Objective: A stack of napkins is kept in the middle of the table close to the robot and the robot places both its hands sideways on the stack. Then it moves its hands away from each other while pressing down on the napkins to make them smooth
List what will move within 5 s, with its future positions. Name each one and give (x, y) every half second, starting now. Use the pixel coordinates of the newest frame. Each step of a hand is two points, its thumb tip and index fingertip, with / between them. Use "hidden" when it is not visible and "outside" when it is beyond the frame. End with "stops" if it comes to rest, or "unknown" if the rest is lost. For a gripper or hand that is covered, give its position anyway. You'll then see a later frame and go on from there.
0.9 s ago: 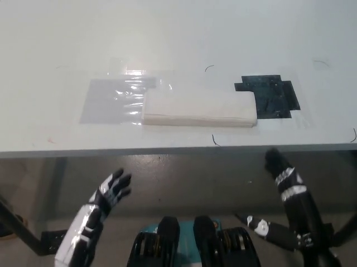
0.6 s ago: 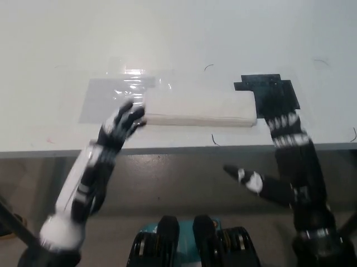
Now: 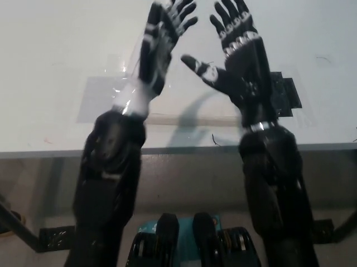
left robot hand: (156, 3)/(177, 0) (173, 0)/(191, 0) (169, 26)/(184, 39) (175, 46)/(184, 59) (174, 49)/(181, 59) (145, 50)/(153, 59) (114, 52)/(124, 59) (111, 58)/(123, 60) (105, 102)/(120, 89) (90, 175)/(106, 143) (88, 202)/(101, 169)
right robot hand: (182, 57)/(211, 16) (179, 27)/(200, 18) (186, 46)/(201, 50) (183, 66)/(201, 65) (190, 72)/(207, 68) (223, 74)/(241, 67) (243, 75)/(261, 67) (270, 86)/(278, 65) (279, 120)/(294, 91) (265, 177)/(291, 136) (253, 212)/(282, 172)

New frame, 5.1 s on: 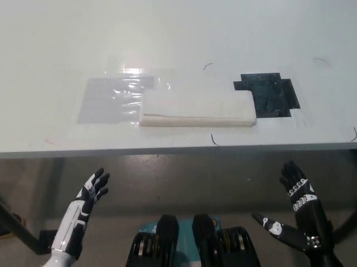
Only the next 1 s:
left robot hand: (89, 200)/(102, 169) (85, 195)/(100, 170) (83, 190)/(99, 170)

